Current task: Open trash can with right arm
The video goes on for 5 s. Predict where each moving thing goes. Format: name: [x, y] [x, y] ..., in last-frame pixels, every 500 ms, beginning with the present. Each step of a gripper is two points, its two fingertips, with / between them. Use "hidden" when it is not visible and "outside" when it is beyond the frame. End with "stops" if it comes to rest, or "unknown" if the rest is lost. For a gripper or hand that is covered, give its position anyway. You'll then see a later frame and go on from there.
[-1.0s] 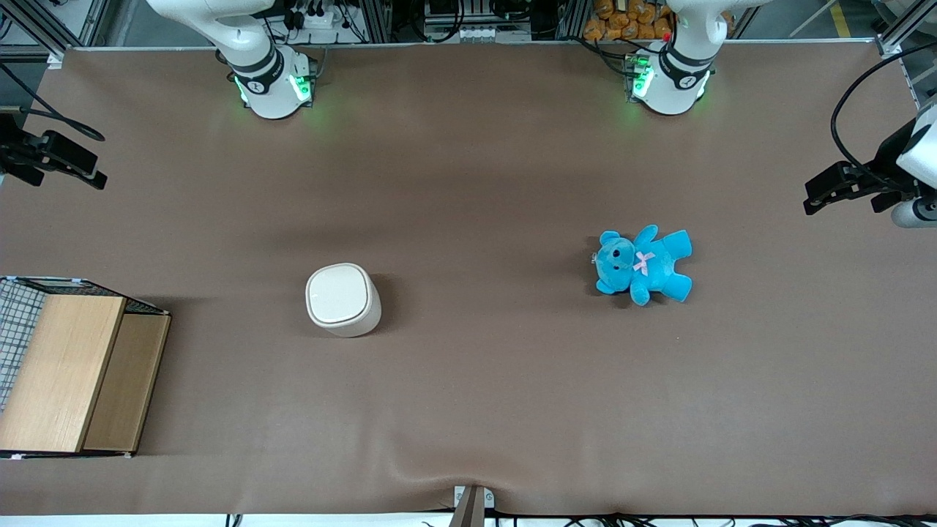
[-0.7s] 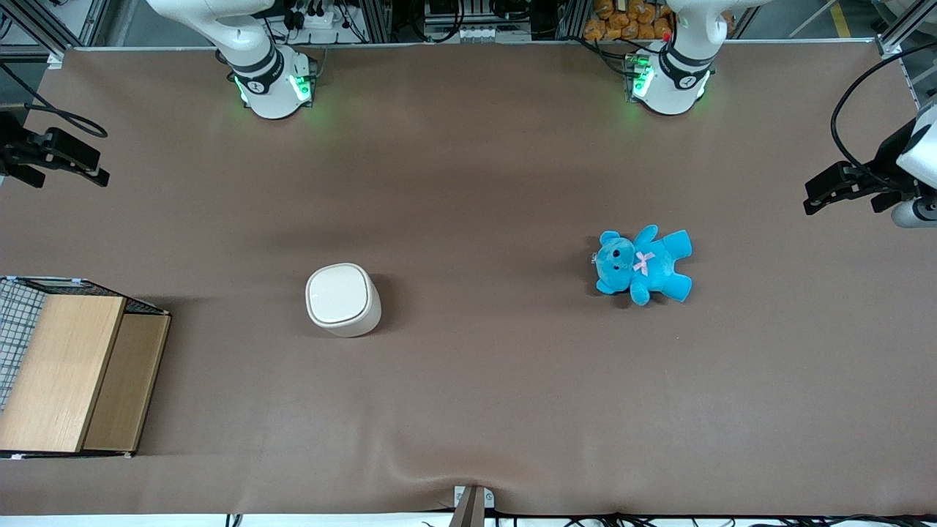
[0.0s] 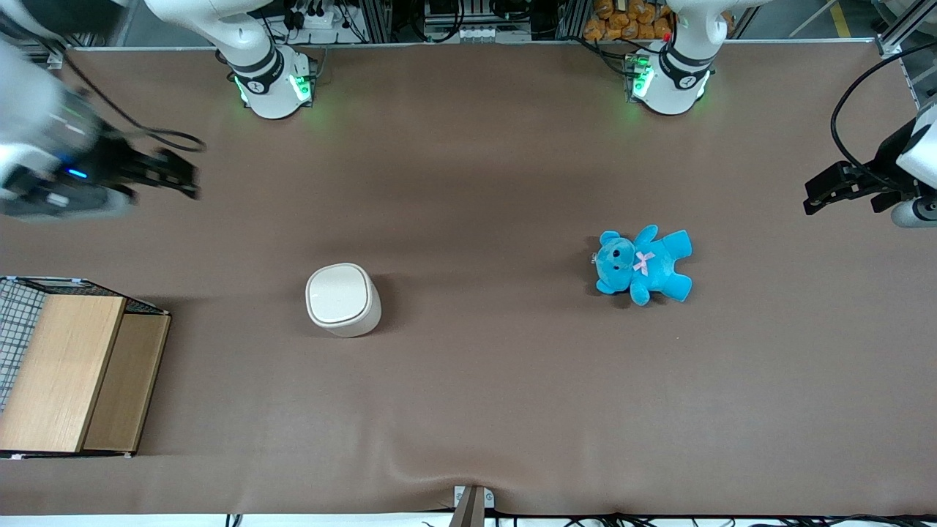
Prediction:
gripper: [139, 201]/[196, 195] [243, 272]/[262, 270] [277, 293]/[280, 292] [298, 303]/[299, 303] [304, 303]/[304, 303] [312, 304]/[312, 304] [305, 301]/[315, 299] [226, 286]/[273, 282] [144, 281]/[201, 280] [69, 238]/[130, 240] [31, 197]/[93, 199]

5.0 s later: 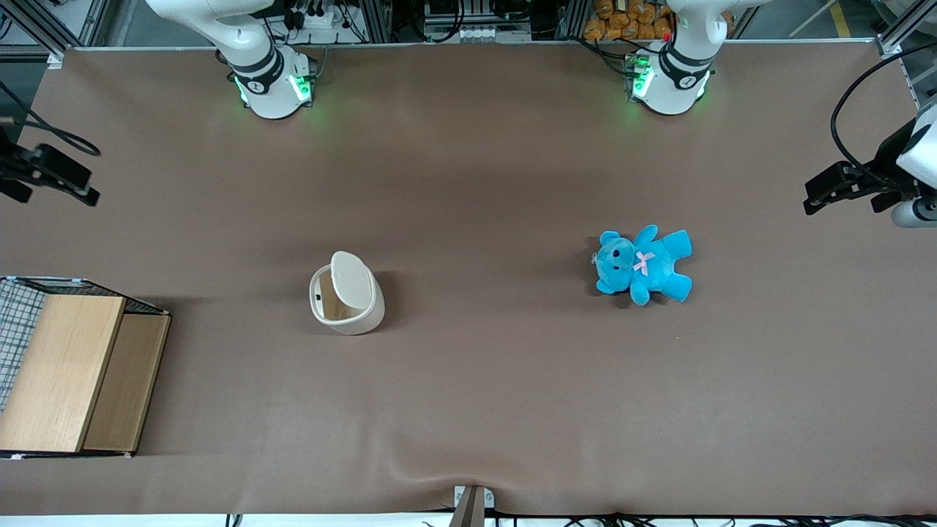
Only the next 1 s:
gripper: [32, 198]/[94, 200] [25, 178]/[88, 178] [25, 178]/[89, 175]

